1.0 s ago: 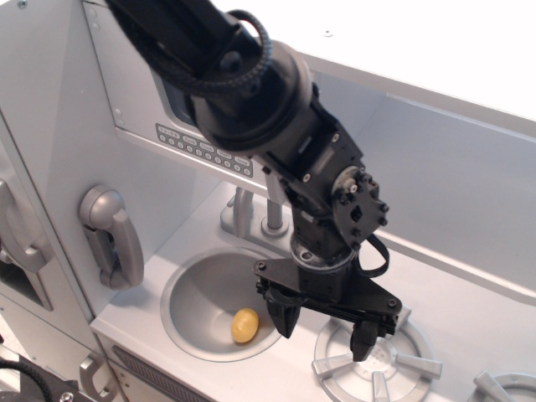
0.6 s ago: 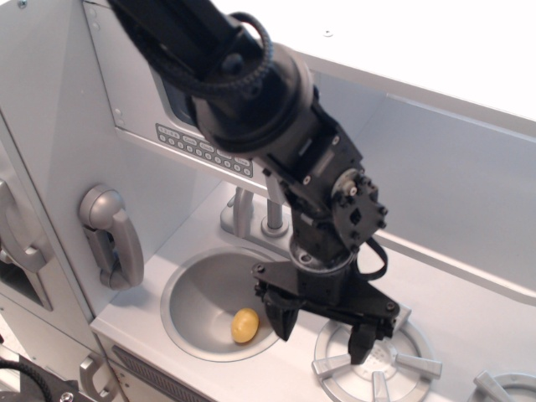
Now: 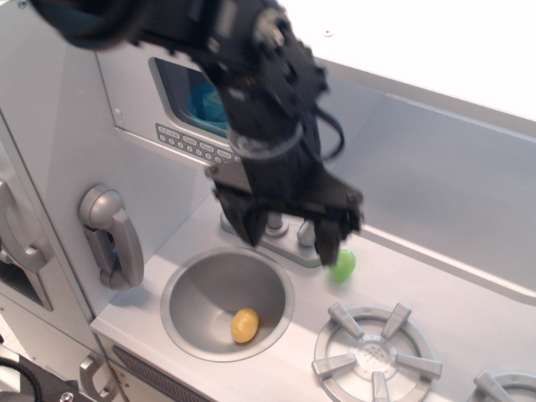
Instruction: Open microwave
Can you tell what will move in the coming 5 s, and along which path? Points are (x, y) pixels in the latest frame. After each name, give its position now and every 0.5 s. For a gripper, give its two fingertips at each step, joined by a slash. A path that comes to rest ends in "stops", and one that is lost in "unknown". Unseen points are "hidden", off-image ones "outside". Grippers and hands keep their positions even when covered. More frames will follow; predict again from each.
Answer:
white microwave door: (205, 103) (205, 103) (205, 103) (205, 103) (205, 103) (197, 113) (188, 121) (188, 121) (188, 121) (185, 123) (167, 134)
black robot gripper: (253, 245)/(329, 265) (242, 190)/(317, 203) (248, 152)/(322, 161) (235, 125)/(303, 131) (260, 125)/(290, 128) (231, 143)/(258, 150) (152, 162)/(204, 180) (249, 169)/(316, 190) (346, 177)/(428, 200) (292, 150)/(367, 167) (236, 178)/(306, 198)

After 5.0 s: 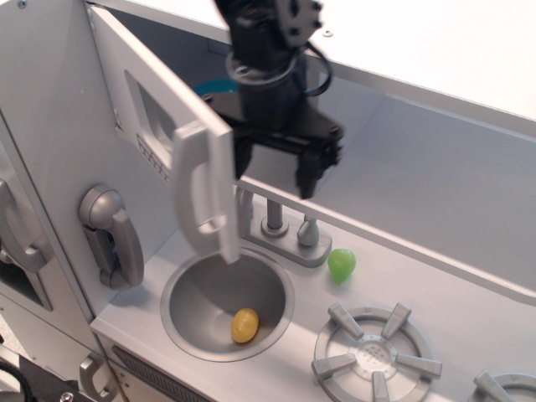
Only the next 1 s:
white microwave door: (167, 134) (123, 149) (80, 163)
black robot gripper: (236, 178)/(306, 198) (178, 176)/(246, 196) (121, 173)/(187, 193)

